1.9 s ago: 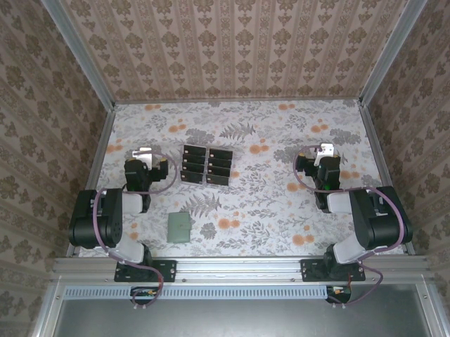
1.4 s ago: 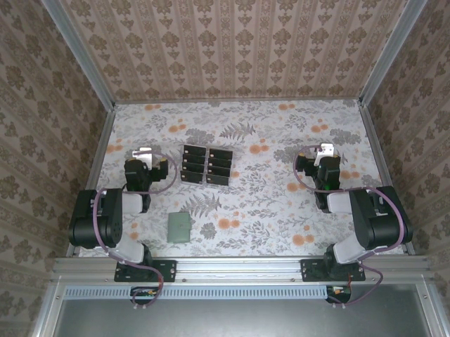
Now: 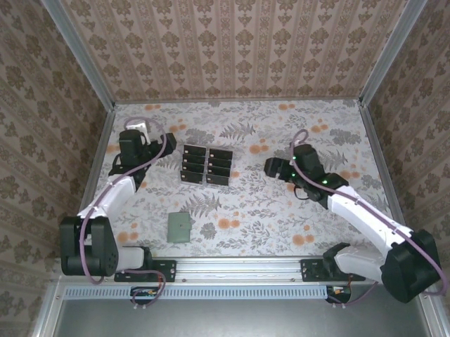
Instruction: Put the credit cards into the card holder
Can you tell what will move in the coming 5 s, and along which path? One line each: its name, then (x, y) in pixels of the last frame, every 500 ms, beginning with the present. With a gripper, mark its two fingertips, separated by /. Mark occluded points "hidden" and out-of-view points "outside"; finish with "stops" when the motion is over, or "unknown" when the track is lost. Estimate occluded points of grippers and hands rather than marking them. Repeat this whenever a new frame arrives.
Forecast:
clear tiered stand with black cards: (207, 165) (207, 165) (207, 165) (212, 163) (236, 159) (262, 155) (268, 154) stops
black credit card: (191, 178) (191, 178) (191, 178) (199, 176) (224, 173) (250, 169) (255, 168) stops
robot's left gripper: (149, 143)/(170, 137) (165, 153)/(183, 145) (173, 154)/(190, 147) (185, 158)/(202, 152) (208, 154)/(225, 149) (237, 148)/(255, 145) (227, 141)/(245, 137) (178, 139)/(198, 132) (149, 168)/(170, 159) stops
robot's right gripper: (269, 164)/(290, 168) (233, 173)/(254, 172) (228, 172)/(249, 171) (235, 168)/(256, 168) (263, 163)/(283, 167) (283, 157)/(303, 164) (278, 149)/(299, 155) (226, 191)/(246, 189) (187, 222)/(202, 218) (182, 222)/(194, 220) (188, 223)/(190, 222)

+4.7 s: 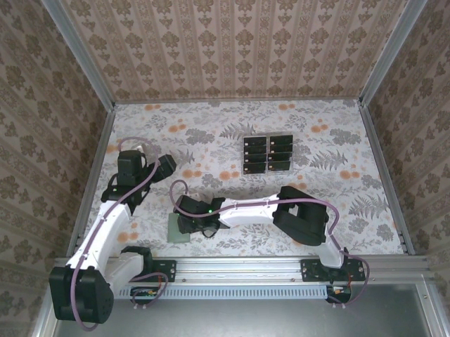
green card holder: (179, 227) (184, 223) (218, 202) (226, 200) (226, 200) (227, 200) (227, 201) (227, 200) (228, 194) stops
robot's left gripper: (149, 171)/(170, 161) (152, 172)/(172, 162) (171, 176)/(192, 169) (193, 188)/(213, 182) (200, 188)/(218, 182) (209, 189)/(222, 183) (215, 190)/(224, 186) (221, 187)/(223, 186) (223, 177)/(223, 177) stops
robot's right gripper: (183, 225)/(193, 222) (195, 218)/(196, 218) (230, 197)/(230, 196) (236, 198)/(237, 198) (236, 198)/(238, 197) (238, 197)/(239, 197) (238, 197)/(239, 197) (238, 197)/(239, 197) (236, 183)/(248, 184) (226, 189)/(240, 189) (232, 190)/(232, 190)

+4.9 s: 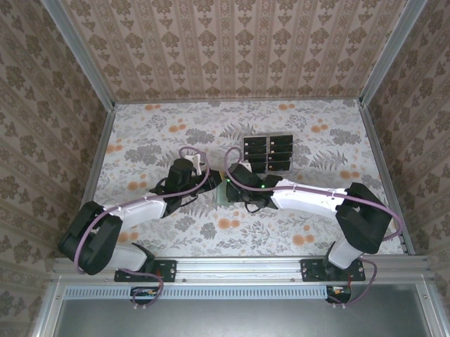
green card holder: (227, 190) (227, 190) (225, 197) (225, 201) (227, 202) (229, 203) stops
robot's left gripper: (222, 175)/(222, 175) (220, 176)/(220, 176) (213, 186)/(223, 184) (209, 186)/(221, 184) (207, 188)/(219, 186) (203, 192)/(216, 189) (204, 195)/(217, 192) (210, 191)/(218, 189) (212, 187)/(215, 186) stops
robot's right gripper: (231, 190)/(235, 190) (250, 190)/(251, 190) (239, 192)/(240, 192) (233, 189)/(233, 189) (247, 197)/(247, 197) (252, 203)/(253, 204) (251, 203)/(252, 203) stops

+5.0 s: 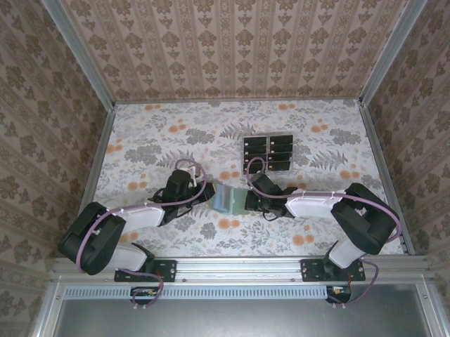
robot's left gripper: (214, 188)/(214, 188) (224, 187)/(225, 187) (225, 186)/(226, 186) (217, 190)/(217, 190) (202, 197)/(212, 196) (197, 200)/(207, 199) (196, 198)/(208, 198) (201, 191)/(217, 192) (199, 200)/(215, 203) stops
robot's right gripper: (250, 201)/(250, 201) (248, 199)/(248, 199) (249, 199)/(249, 199) (254, 196)/(262, 197) (240, 199)/(251, 200) (238, 202)/(248, 203) (237, 200)/(248, 201) (240, 198)/(250, 199) (242, 201)/(253, 202) (240, 200)/(251, 202) (231, 200)/(241, 202)

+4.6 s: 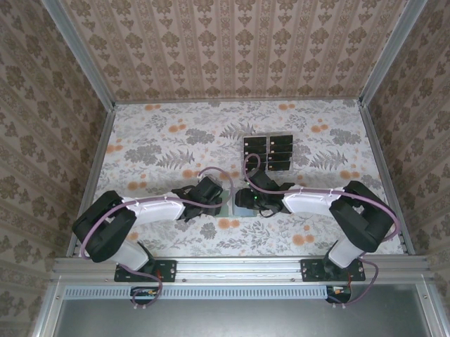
robot's left gripper: (200, 200)/(215, 203) (200, 200)/(215, 203) (192, 195)/(208, 196) (185, 196)/(202, 196) (171, 196)/(188, 194) (173, 196)/(191, 194) (175, 191)/(200, 189) (178, 187)/(202, 184) stops
robot's right gripper: (238, 200)/(249, 201) (230, 200)/(240, 202) (227, 199)/(237, 201) (212, 197)/(222, 199) (196, 194)/(207, 196) (204, 174)/(214, 176) (254, 158)/(266, 156) (249, 162)/(258, 156) (248, 165)/(254, 158) (252, 166)/(256, 160) (253, 163)/(254, 161)

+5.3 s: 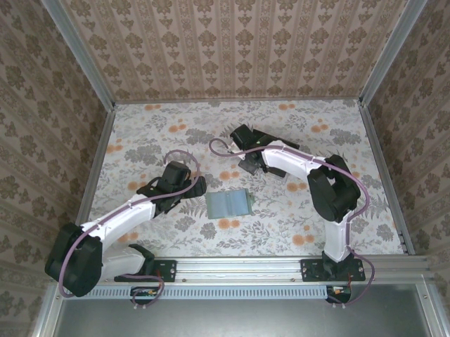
black credit card: (250, 166) (244, 163) (238, 161) (238, 187) (233, 198) (238, 204) (237, 203) (232, 198) stops
robot's left gripper: (177, 186)/(200, 183) (177, 186)/(201, 183) (177, 189)/(200, 186) (185, 197)/(209, 197) (190, 197)/(214, 200) (189, 199)/(213, 203) (185, 201)/(209, 204) stops
robot's right gripper: (252, 161)/(252, 160) (246, 155)/(246, 154) (241, 157)/(241, 156) (243, 190)/(243, 190) (237, 197)/(238, 197) (242, 202)/(242, 202) (241, 201)/(241, 201) (236, 197)/(236, 197) stops

